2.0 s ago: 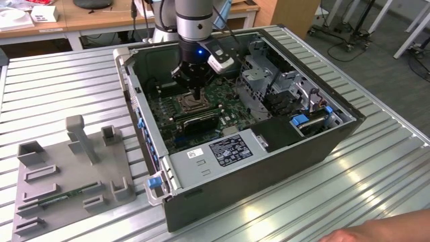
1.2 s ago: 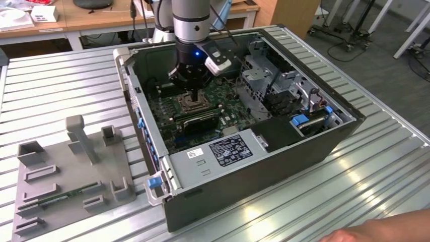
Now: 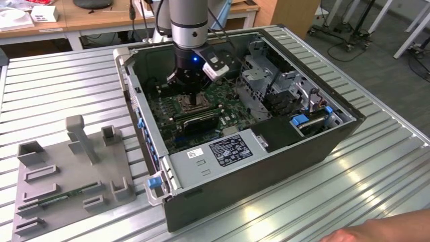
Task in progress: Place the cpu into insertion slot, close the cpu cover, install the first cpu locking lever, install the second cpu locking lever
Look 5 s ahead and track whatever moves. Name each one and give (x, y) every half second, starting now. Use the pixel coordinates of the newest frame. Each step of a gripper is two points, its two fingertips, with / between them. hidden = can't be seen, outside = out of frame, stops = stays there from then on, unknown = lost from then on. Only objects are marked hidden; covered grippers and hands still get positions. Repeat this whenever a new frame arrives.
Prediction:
gripper: (194, 104)/(194, 104) (194, 107)/(194, 107) (194, 109)/(194, 109) (192, 110)/(192, 110) (190, 111)/(190, 111) (188, 112)/(187, 112) stops

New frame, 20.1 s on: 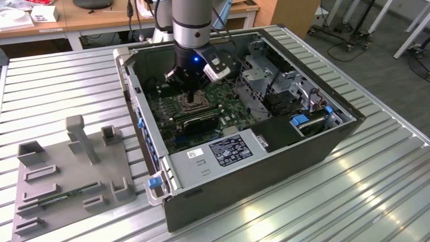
gripper: (191, 102)/(191, 102) (192, 103)/(192, 103) (192, 103)/(192, 103) (192, 105)/(192, 105) (191, 108)/(191, 108) (190, 110)/(190, 110) (188, 111)/(188, 111) stops

